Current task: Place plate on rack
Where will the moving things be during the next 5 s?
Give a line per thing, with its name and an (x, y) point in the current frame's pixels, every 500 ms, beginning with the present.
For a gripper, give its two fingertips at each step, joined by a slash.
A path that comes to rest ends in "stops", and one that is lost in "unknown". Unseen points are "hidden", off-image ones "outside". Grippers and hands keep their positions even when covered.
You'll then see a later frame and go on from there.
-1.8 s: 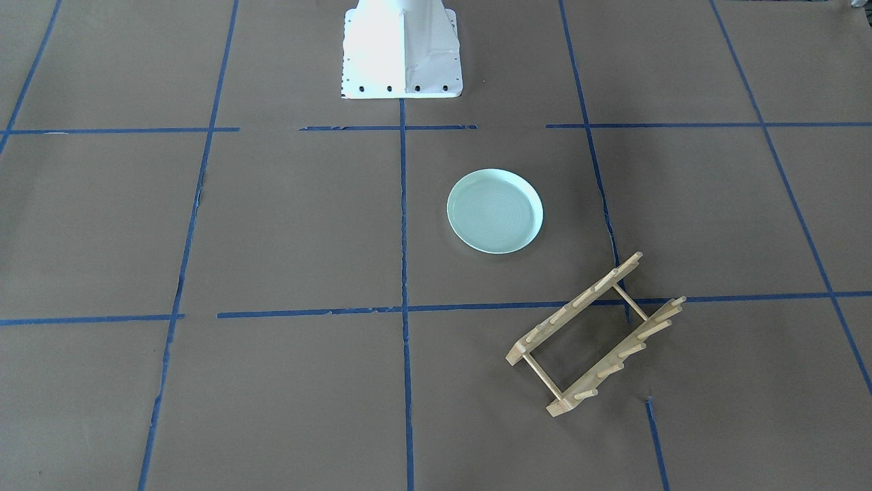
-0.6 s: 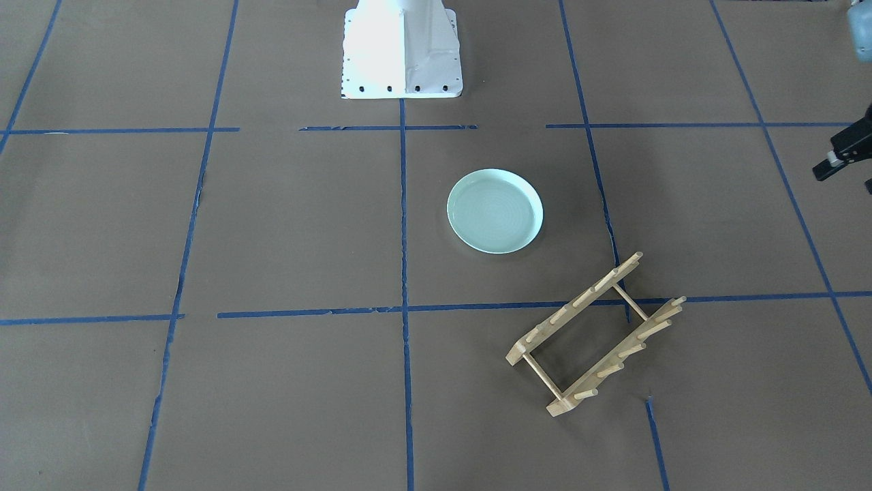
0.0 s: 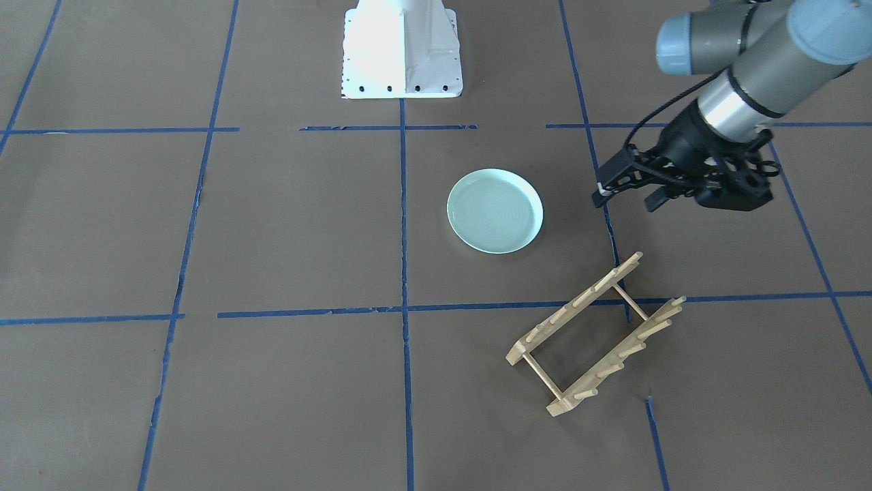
light green plate: (495, 211) (495, 211) (495, 211) (495, 211) (495, 211) (491, 209) (487, 205) (483, 201) (455, 189) (421, 175) (498, 227)
robot's left gripper: (646, 208)/(597, 203) (537, 209)/(484, 212) (475, 219)/(429, 238) (469, 226)/(426, 247) (476, 233)/(448, 246) (464, 230)/(447, 237) (460, 228)/(447, 233) (449, 223)/(448, 223) (413, 175)/(412, 175) (382, 150)/(381, 150) (472, 181)/(471, 181)

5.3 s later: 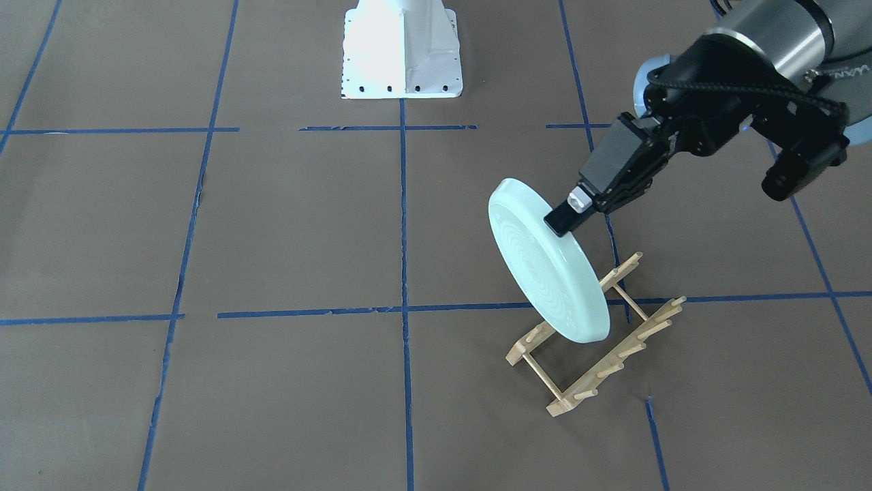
light green plate: (548, 261) (584, 297) (600, 318) (611, 336) (604, 338) (593, 334) (584, 344) (578, 351) stops
robot's left gripper: (549, 229)/(549, 228) (633, 290)/(633, 290) (641, 309)/(641, 309) (627, 317)/(627, 317) (618, 321)/(618, 320) (605, 319)/(605, 319) (604, 325)/(604, 325) (605, 327)/(604, 325) (611, 297)/(591, 294) (703, 273)/(660, 270) (837, 253)/(778, 244)

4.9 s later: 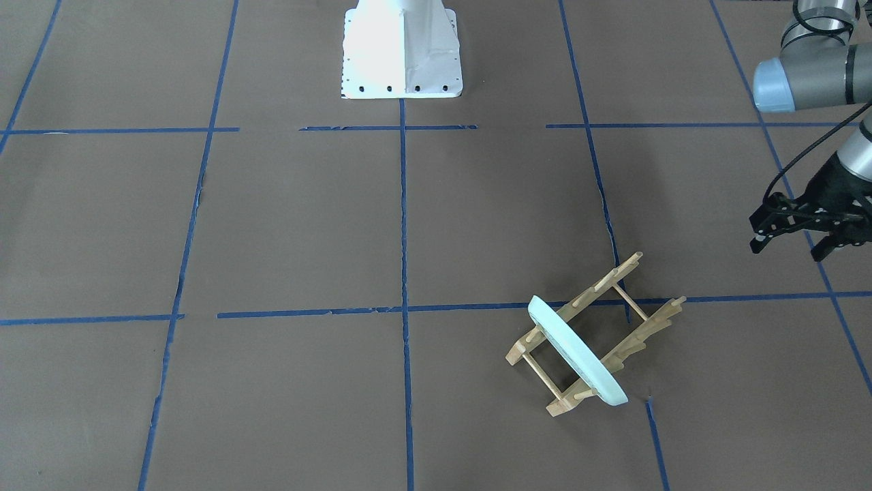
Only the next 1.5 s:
robot's left gripper: (809, 258)/(753, 250) outside/(857, 206) outside outside

